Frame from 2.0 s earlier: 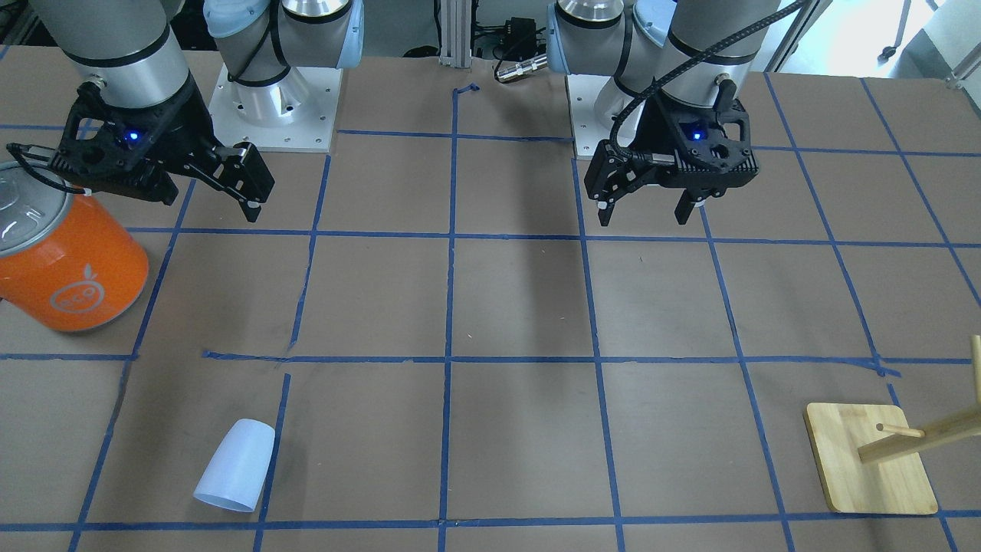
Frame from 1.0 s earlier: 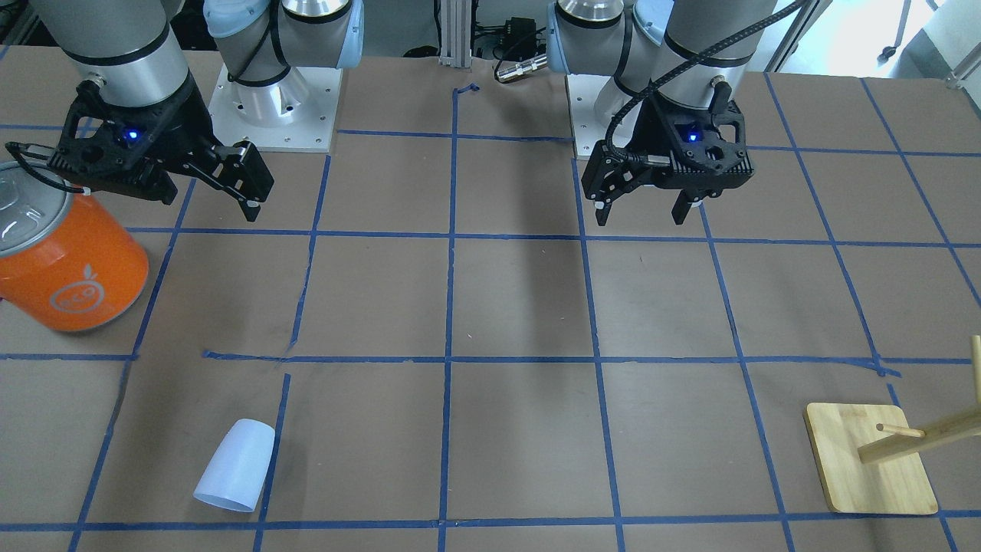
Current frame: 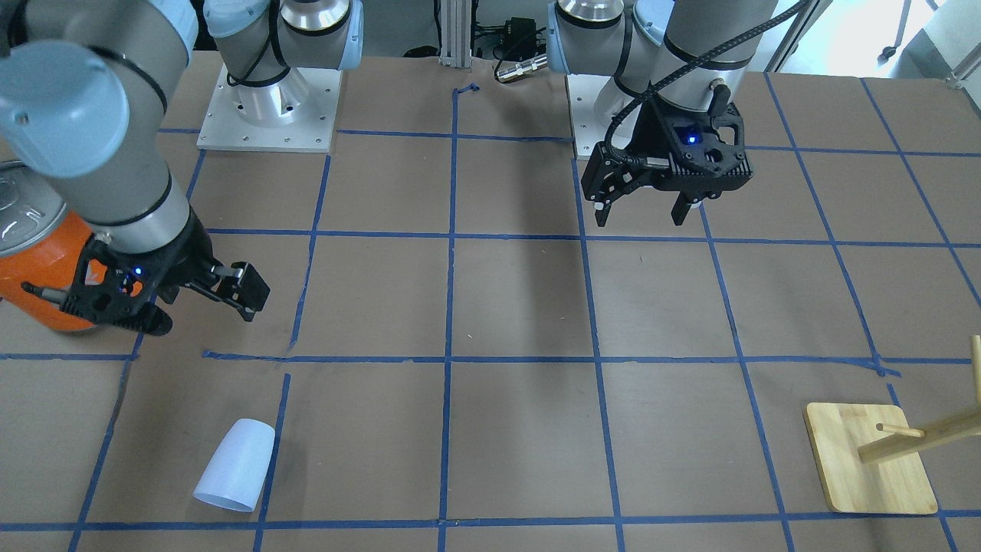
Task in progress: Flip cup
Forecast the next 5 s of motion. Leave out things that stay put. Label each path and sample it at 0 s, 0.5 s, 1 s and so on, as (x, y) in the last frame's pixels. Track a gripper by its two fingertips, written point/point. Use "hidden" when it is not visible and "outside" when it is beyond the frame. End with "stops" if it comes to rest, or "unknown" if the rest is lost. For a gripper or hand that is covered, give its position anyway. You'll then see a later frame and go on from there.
light blue cup: (236, 466) (233, 470) (229, 475) (224, 476) (224, 476) (227, 473) (236, 461) (314, 426) (379, 395) (421, 370) (448, 371)
robot's right gripper: (249, 313)/(177, 297) (247, 409)/(182, 397) (257, 444)/(196, 433) (263, 458)/(203, 447) (263, 467)/(200, 462) (260, 490)/(202, 489) (249, 485)/(230, 487) (322, 447)/(304, 455) (390, 393)/(378, 407) (442, 365)/(436, 380) (485, 373)/(480, 389)

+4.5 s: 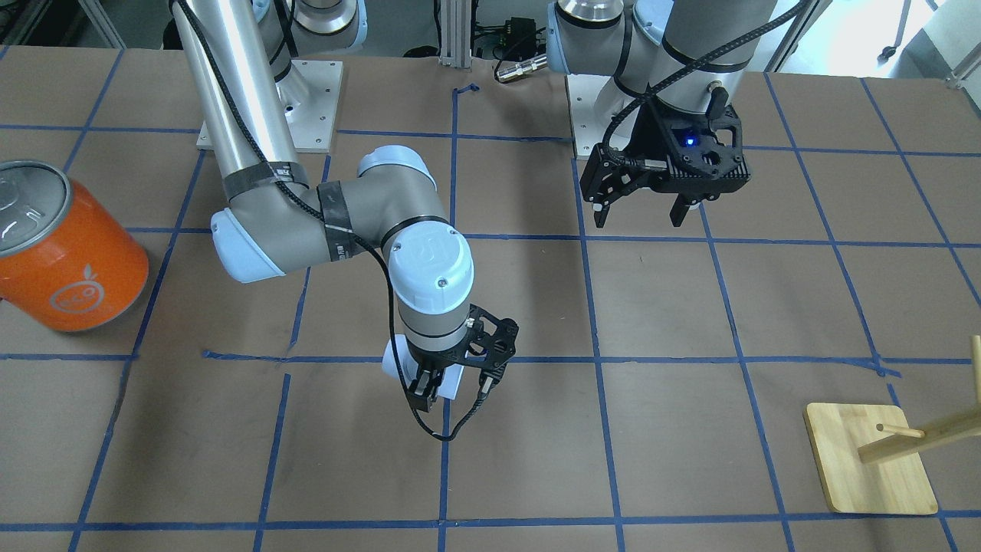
light blue cup: (422, 370) (449, 371) (476, 372) (484, 376) stops
robot's left gripper: (669, 224)/(600, 225) (669, 224)/(600, 225) (669, 224)/(600, 225) (669, 224)/(600, 225) (668, 226)/(599, 227) (670, 255)/(603, 258) (656, 314)/(595, 317) (610, 361)/(559, 361) (602, 375)/(552, 375) (567, 388)/(523, 386) (544, 386)/(504, 384)
robot's right gripper: (443, 365)/(437, 380) (485, 373)/(481, 389) (502, 358)/(495, 388) (505, 345)/(491, 396) (518, 348)/(478, 393) (463, 332)/(396, 355) (340, 265)/(261, 278) (288, 225)/(205, 233) (277, 179)/(196, 179) (278, 190)/(197, 188) (281, 191)/(204, 187)

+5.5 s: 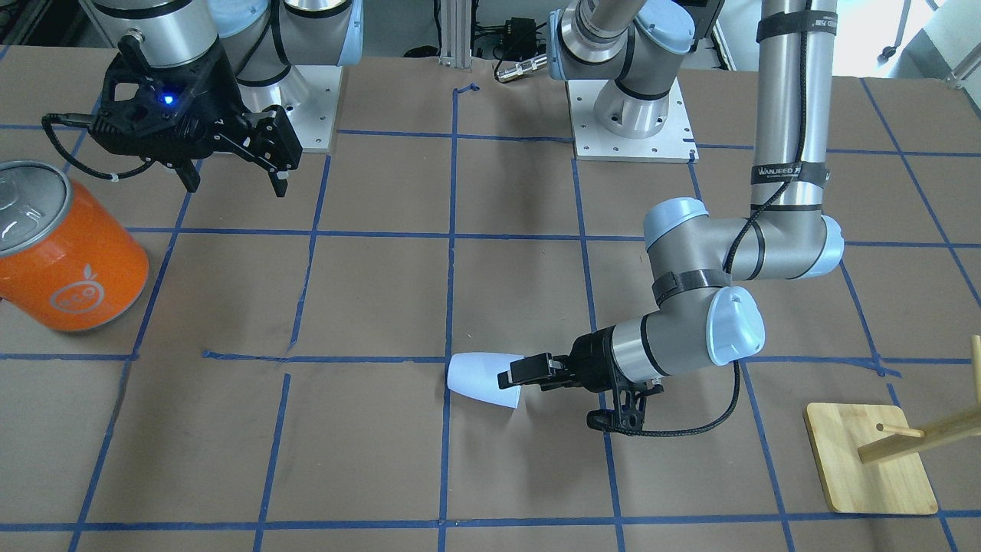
light blue cup: (486, 379) (486, 379) (489, 379) (519, 383) (598, 399) (673, 415) (690, 427) (704, 437) stops
robot's left gripper: (538, 385)/(499, 383) (516, 379)/(482, 376) (502, 380)/(487, 378) (508, 381)/(503, 380) (570, 392)/(565, 392) (647, 424)/(641, 425) (684, 452)/(679, 454) (679, 450)/(674, 451) (677, 448)/(672, 449) (698, 443)/(659, 452) (730, 404)/(663, 418)

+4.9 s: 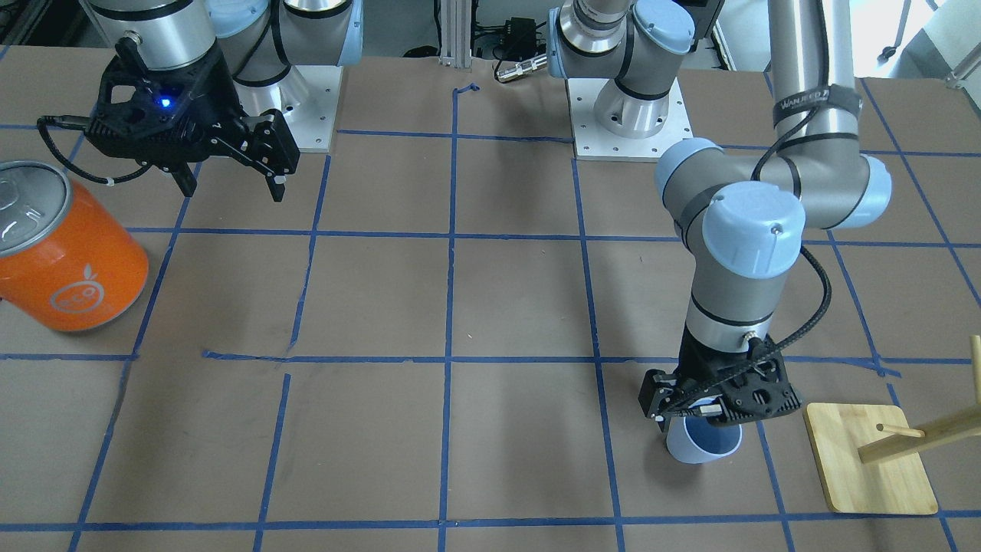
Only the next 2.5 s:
robot's left gripper: (728, 416)/(662, 430) (705, 305)/(634, 313) (639, 216)/(566, 215) (605, 198)/(534, 192) (622, 212)/(549, 208) (628, 216)/(555, 214)

